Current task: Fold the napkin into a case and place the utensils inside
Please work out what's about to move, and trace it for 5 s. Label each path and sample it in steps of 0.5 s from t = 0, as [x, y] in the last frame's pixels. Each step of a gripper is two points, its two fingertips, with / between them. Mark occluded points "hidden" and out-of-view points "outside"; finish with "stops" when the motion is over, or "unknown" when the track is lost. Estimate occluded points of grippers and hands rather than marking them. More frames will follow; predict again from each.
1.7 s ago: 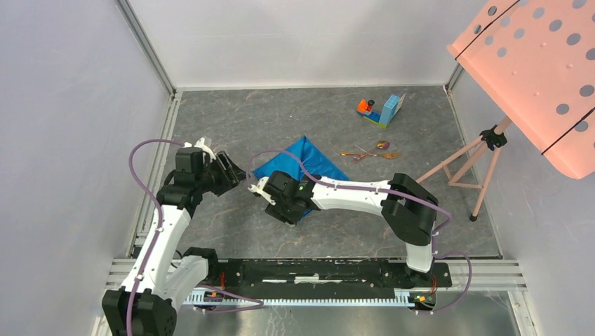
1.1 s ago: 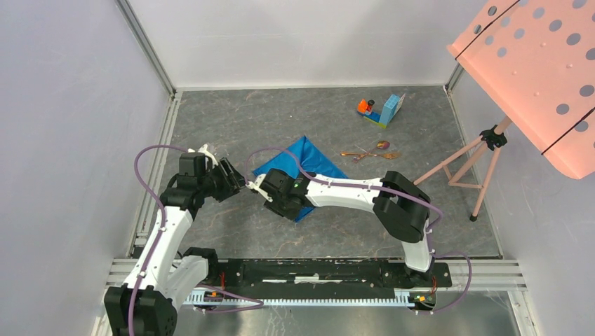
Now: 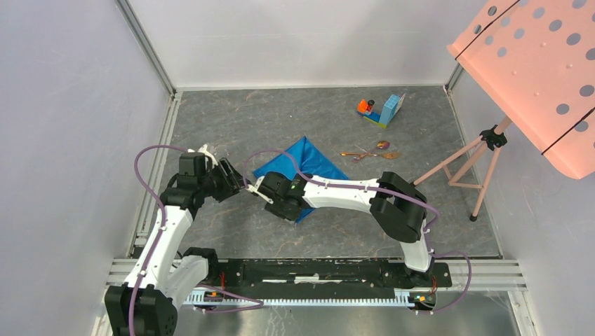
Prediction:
blue napkin: [301, 177] [301, 177] [301, 177] [301, 177] [301, 176] [302, 174] [302, 173] [272, 182] [238, 192] [211, 218] [239, 208]
robot's left gripper: [239, 190]/[250, 182] [238, 189]/[249, 182] [236, 189]/[247, 182] [235, 189]/[246, 182] [233, 188]/[245, 180] [249, 203]/[260, 187] [265, 198]/[272, 184] [269, 186]/[271, 181] [248, 182]/[248, 182] [208, 180]/[208, 180] [272, 176]/[272, 176]
robot's right gripper: [291, 217]/[296, 208] [290, 214]/[295, 204] [284, 219]/[290, 208] [283, 217]/[288, 207] [292, 216]/[296, 210] [296, 212]/[296, 212] [295, 209]/[295, 209] [293, 208]/[293, 208] [269, 220]/[269, 220] [233, 219]/[233, 219] [287, 209]/[287, 209]

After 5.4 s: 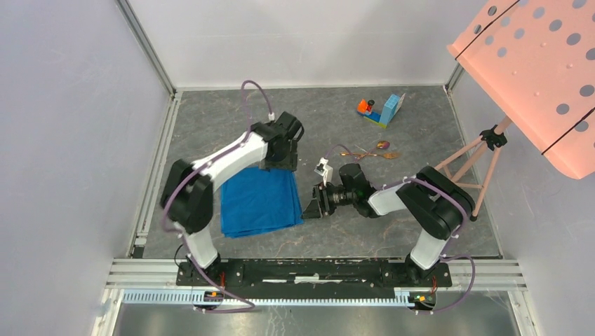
robot's left gripper: [271, 170]/[290, 170] [287, 211]/[299, 212] [290, 220]/[298, 222] [292, 221]/[292, 221] [302, 217]/[302, 217] [292, 215]/[303, 218] [244, 188]/[261, 180] [236, 180]/[245, 170] [232, 174]/[241, 164] [233, 175]/[243, 164] [227, 180]/[242, 165]
robot's right gripper: [301, 217]/[306, 213] [302, 216]/[305, 214] [302, 218]/[303, 218] [302, 218]/[302, 218] [301, 220]/[301, 220] [305, 221]/[308, 219] [297, 219]/[304, 213] [299, 211]/[309, 203] [277, 165]/[284, 161] [286, 169]/[291, 167] [284, 194]/[290, 190]

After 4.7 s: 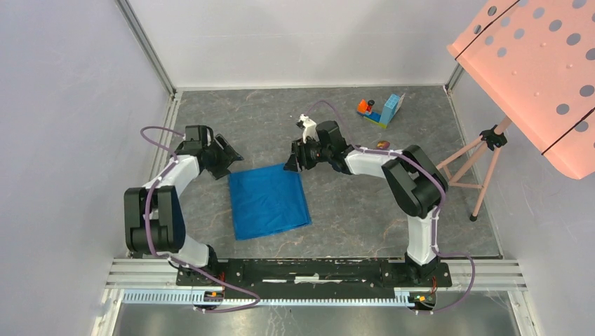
blue napkin: [269, 201] [272, 201] [276, 200] [288, 200] [294, 200] [292, 200] stops
robot's left gripper: [230, 171]/[242, 159] [229, 187]/[247, 173] [245, 209]/[266, 198] [254, 200]/[273, 189] [266, 198]/[284, 187] [252, 196]/[270, 184] [236, 176]/[255, 163] [179, 170]/[196, 155] [179, 177]/[198, 162] [177, 177]/[197, 162] [191, 178]/[212, 163]
robot's right gripper: [284, 168]/[292, 164] [293, 202]/[300, 198] [295, 222]/[300, 216] [322, 207]/[331, 201] [315, 194]/[324, 189] [328, 195]/[337, 190] [307, 212]/[322, 195] [280, 240]/[292, 223] [283, 243]/[293, 228] [289, 238]/[293, 232] [292, 231]/[292, 231]

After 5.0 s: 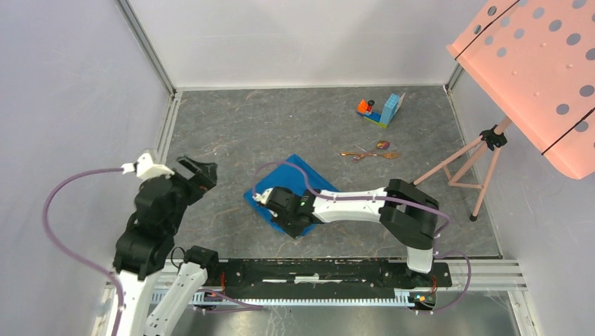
robot's left gripper: [193, 179]/[214, 163] [239, 213]/[253, 192] [259, 204]/[267, 188] [258, 195]/[261, 189] [251, 196]/[251, 196] [264, 190]/[264, 190] [270, 190]/[270, 190] [268, 188]/[268, 188] [268, 189]/[271, 187] [271, 179]/[290, 170] [264, 188]/[264, 188]
robot's right gripper: [292, 231]/[292, 231] [293, 225]/[293, 225] [294, 222]/[294, 222] [295, 222]/[295, 222] [290, 237]/[290, 237] [301, 234]/[301, 234] [307, 232]/[307, 232] [308, 228]/[315, 216] [308, 215]/[309, 214] stops

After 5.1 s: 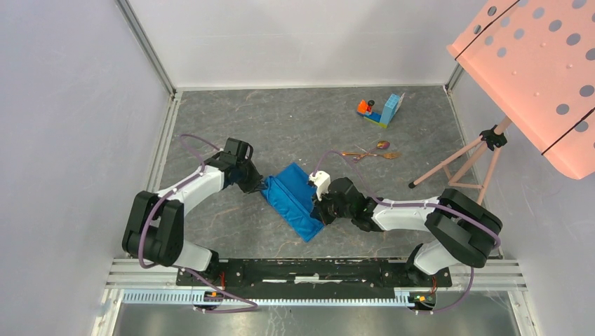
robot's left gripper: [266, 187]/[266, 187] [267, 185]/[267, 185] [270, 178]/[272, 177] [274, 183]/[274, 183] [274, 176]/[276, 174] [274, 187]/[274, 187] [274, 187]/[274, 187] [273, 186]/[274, 185] [275, 183]/[276, 182] [280, 173]/[283, 171] [276, 167]/[290, 163]
robot's right gripper: [310, 214]/[310, 214] [311, 212]/[311, 212] [290, 204]/[296, 197] [276, 218]/[282, 212] [265, 205]/[270, 199] [270, 214]/[275, 208] [291, 234]/[295, 228] [302, 236]/[306, 228] [305, 213]/[308, 210] [293, 231]/[297, 228] [322, 199]/[332, 194]

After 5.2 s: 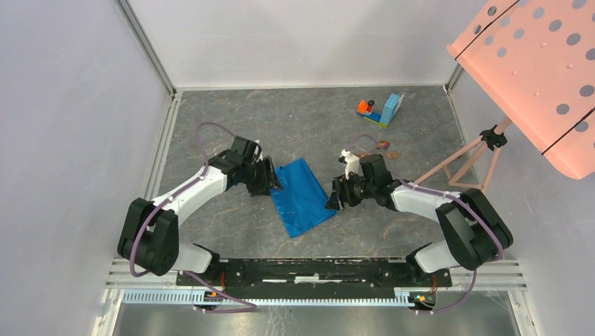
robot's left gripper: [271, 193]/[282, 189] [280, 207]/[284, 205] [282, 211]/[284, 210] [282, 211]/[284, 210] [282, 211]/[284, 210] [282, 211]/[284, 209] [281, 208]/[284, 207] [278, 208]/[281, 206] [279, 207]/[281, 206] [282, 208]/[285, 207] [285, 188]/[287, 187]
robot's right gripper: [325, 206]/[336, 200] [298, 209]/[305, 206] [281, 193]/[287, 191] [282, 184]/[289, 182] [282, 188]/[287, 186] [289, 204]/[293, 203] [292, 212]/[294, 212] [294, 214]/[294, 214] [298, 210]/[298, 210] [302, 208]/[302, 208] [302, 206]/[302, 206]

